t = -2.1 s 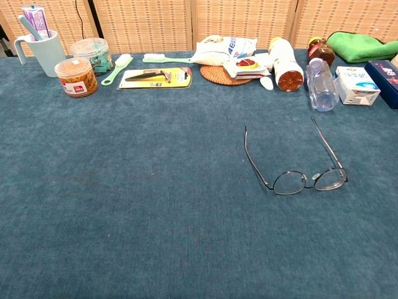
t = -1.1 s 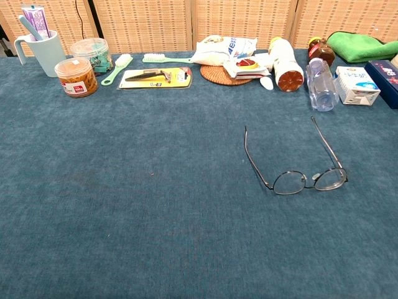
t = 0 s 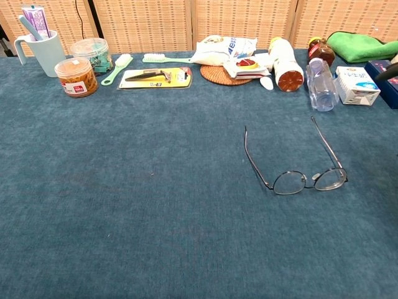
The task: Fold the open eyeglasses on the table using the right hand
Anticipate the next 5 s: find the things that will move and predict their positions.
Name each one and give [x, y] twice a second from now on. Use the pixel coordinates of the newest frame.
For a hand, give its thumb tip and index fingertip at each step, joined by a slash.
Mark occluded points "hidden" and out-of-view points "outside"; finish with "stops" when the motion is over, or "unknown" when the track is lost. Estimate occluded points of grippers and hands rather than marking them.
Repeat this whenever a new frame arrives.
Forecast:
thin metal-framed eyeglasses: [301, 168] [301, 168] [301, 168] [299, 180] [296, 189] [294, 189] [294, 189] [294, 189] [294, 189] [293, 190] [289, 192]
right robot hand: [397, 156]/[375, 80] [367, 174]/[348, 97] [351, 180]/[334, 108] [338, 174]/[322, 109] [332, 166]/[313, 106] [337, 170]/[313, 118] [342, 180]/[316, 137] [337, 191]/[312, 149] [329, 196]/[305, 155] [321, 198]/[302, 161] [316, 197]/[303, 168]

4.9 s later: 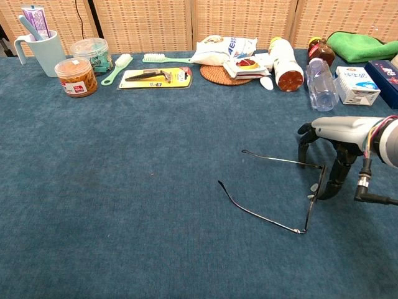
thin metal-framed eyeglasses: [290, 192] [287, 188] [292, 174] [313, 160] [330, 153] stops
right robot hand: [317, 198]/[302, 168] [312, 194]/[308, 170] [313, 186]/[315, 163] [333, 170]/[334, 148] [348, 158]/[340, 133] [349, 141]/[333, 89] [324, 111]/[315, 62] [297, 110]/[275, 54] [272, 148]/[233, 87] [273, 166]/[236, 108] [290, 165]/[259, 118]

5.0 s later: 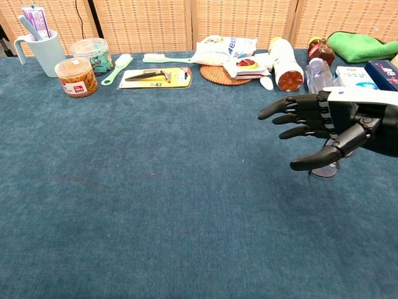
thin metal-framed eyeglasses: [330, 154] [330, 154] [332, 154] [336, 154] [341, 155] [341, 155] [343, 158] [346, 158] stops
right robot hand: [290, 165]/[259, 118] [301, 159]/[274, 120] [307, 156]/[284, 123] [310, 154]/[291, 125] [313, 148]/[294, 118] [328, 146]/[309, 116] [334, 154]/[315, 126] [341, 145]/[320, 115] [376, 143]/[354, 98] outside outside

